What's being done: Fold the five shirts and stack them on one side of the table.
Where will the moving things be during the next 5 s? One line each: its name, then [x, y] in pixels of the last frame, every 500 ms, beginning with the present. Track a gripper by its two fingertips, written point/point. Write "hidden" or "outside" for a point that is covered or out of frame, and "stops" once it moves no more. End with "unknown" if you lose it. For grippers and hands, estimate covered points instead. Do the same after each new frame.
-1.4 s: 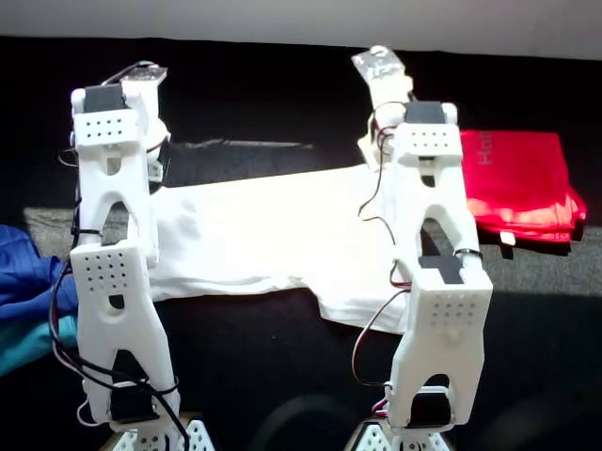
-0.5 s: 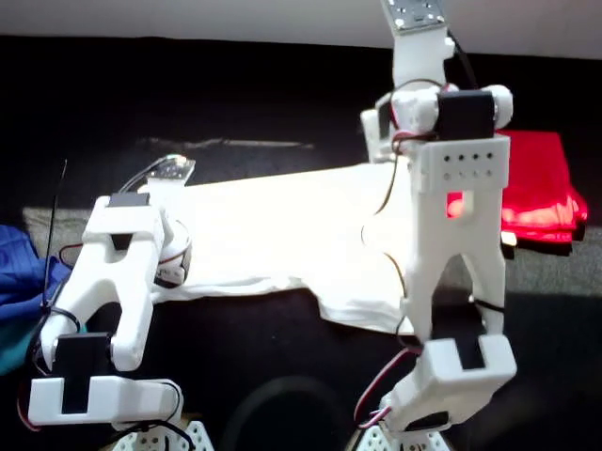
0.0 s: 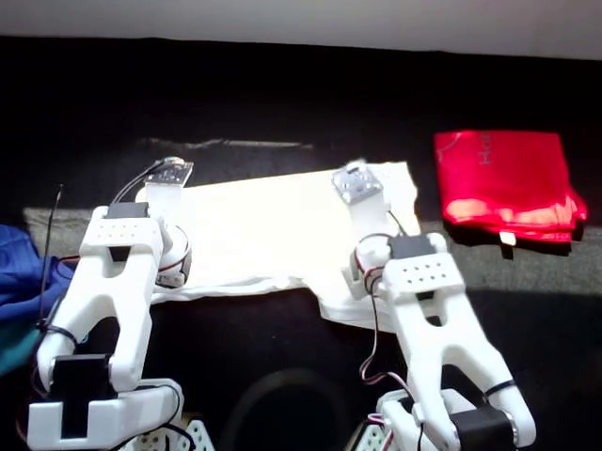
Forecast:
white shirt: [290, 241] [292, 240] [294, 240] [296, 240] [297, 240] [297, 239] [294, 236] [288, 230] stops
right gripper: [367, 277]/[392, 269] [369, 291]/[392, 281] [370, 305]/[392, 294] [366, 317]/[382, 308] [362, 318]/[371, 312] [374, 304]/[382, 299] [376, 267]/[385, 262] [373, 215]/[381, 211] [375, 186]/[390, 181] [350, 202]/[368, 196] [324, 226]/[340, 218]

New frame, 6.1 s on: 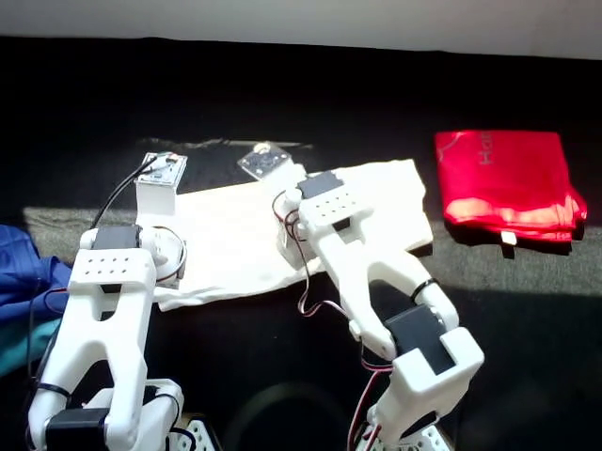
white shirt: [286, 231] [286, 231] [286, 231] [286, 231] [286, 231] [286, 231] [255, 237] [256, 237] [284, 233] [306, 230] [311, 229]
left gripper: [155, 271]/[172, 272] [146, 263]/[165, 264] [141, 259]/[162, 260] [143, 253]/[167, 253] [156, 250]/[173, 251] [169, 248]/[178, 250] [124, 250]/[132, 252] [153, 244]/[162, 246] [243, 231]/[250, 234] [314, 217]/[321, 221] [341, 201]/[349, 205]
right gripper: [298, 258]/[311, 250] [275, 255]/[287, 247] [273, 260]/[286, 252] [309, 207]/[322, 200] [344, 204]/[358, 198] [379, 201]/[394, 197] [430, 215]/[445, 215] [448, 255]/[463, 256] [441, 308]/[455, 310] [438, 339]/[451, 341] [438, 339]/[451, 341]

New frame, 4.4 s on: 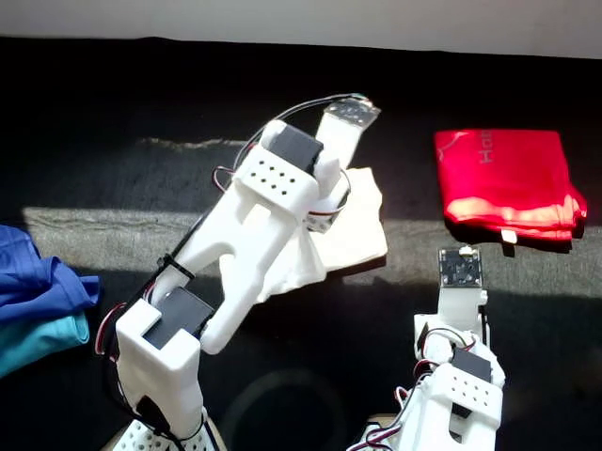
white shirt: [305, 230] [311, 229] [311, 227] [311, 228] [311, 229] [311, 229] [312, 228] [316, 223] [319, 219] stops
left gripper: [308, 221]/[315, 225] [338, 203]/[345, 207] [357, 192]/[365, 196] [353, 218]/[363, 222] [349, 243]/[362, 248] [347, 236]/[363, 241] [346, 209]/[364, 216] [346, 198]/[357, 203] [330, 189]/[339, 192] [291, 183]/[303, 186] [261, 189]/[273, 191]
right gripper: [438, 339]/[451, 341] [438, 339]/[451, 341] [438, 339]/[451, 341] [439, 339]/[451, 341] [439, 339]/[451, 341] [439, 339]/[451, 341] [439, 339]/[451, 341] [439, 339]/[451, 341] [439, 328]/[452, 329] [440, 298]/[454, 300] [415, 267]/[431, 267]

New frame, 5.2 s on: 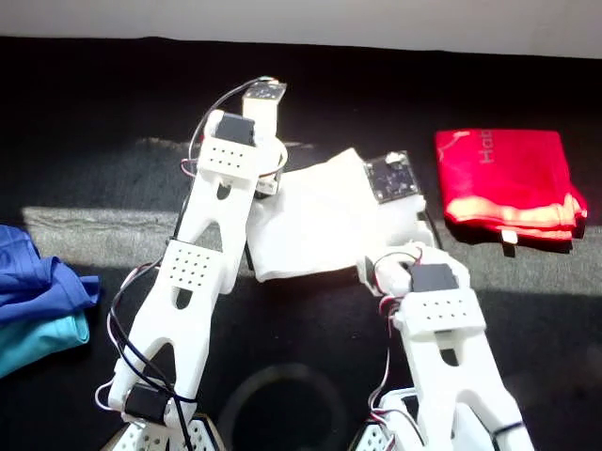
left gripper: [257, 200]/[266, 202] [244, 192]/[254, 194] [231, 183]/[242, 185] [220, 159]/[237, 163] [235, 233]/[251, 239] [249, 268]/[261, 274] [248, 256]/[260, 261] [247, 231]/[258, 234] [245, 205]/[256, 208] [235, 196]/[247, 199] [222, 192]/[236, 194]
right gripper: [384, 253]/[401, 250] [397, 233]/[416, 230] [411, 212]/[431, 210] [398, 152]/[421, 151] [355, 154]/[376, 152] [358, 159]/[371, 158] [370, 161]/[382, 161] [367, 164]/[384, 162] [364, 167]/[387, 164] [374, 181]/[399, 178] [387, 197]/[413, 195]

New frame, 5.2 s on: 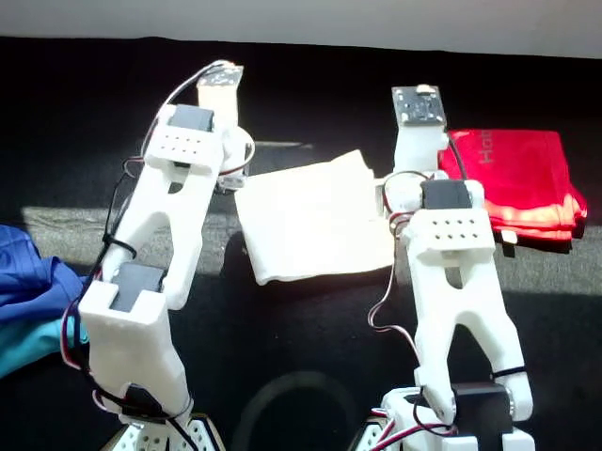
white shirt: [315, 220] [315, 220] [313, 217] [365, 190] [412, 176] [455, 172] [498, 168] [524, 171] [526, 178] [522, 183] [521, 183]
left gripper: [217, 190]/[231, 193] [159, 201]/[171, 201] [121, 200]/[134, 199] [121, 199]/[132, 199] [121, 198]/[132, 198] [121, 198]/[132, 198] [121, 198]/[132, 198] [117, 199]/[127, 199] [112, 201]/[122, 201] [110, 201]/[120, 201] [80, 209]/[91, 206]
right gripper: [392, 204]/[419, 202] [357, 200]/[382, 198] [355, 199]/[363, 199] [411, 157]/[420, 158] [458, 141]/[466, 142] [498, 143]/[506, 144] [538, 145]/[546, 147] [573, 157]/[581, 160] [578, 173]/[587, 176] [573, 177]/[586, 180] [573, 165]/[594, 171]

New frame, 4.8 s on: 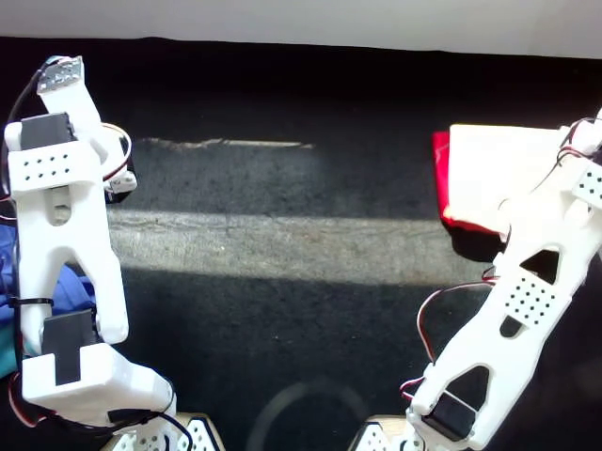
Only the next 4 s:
royal blue shirt: [23, 280] [23, 280] [23, 280] [24, 278] [26, 274] [72, 229] [150, 218] [171, 237] [128, 262]
left gripper: [110, 201]/[120, 201] [65, 212]/[76, 209] outside [1, 276]/[7, 266] [4, 250]/[12, 246] [87, 171]/[96, 170] [165, 135]/[175, 137] [122, 164]/[132, 167] outside
right gripper: [574, 171]/[594, 176] [566, 146]/[589, 153] [534, 161]/[562, 168] [495, 228]/[526, 233] [480, 247]/[507, 253] [470, 250]/[496, 255] [465, 252]/[490, 256] [466, 250]/[491, 254] [436, 243]/[461, 243]

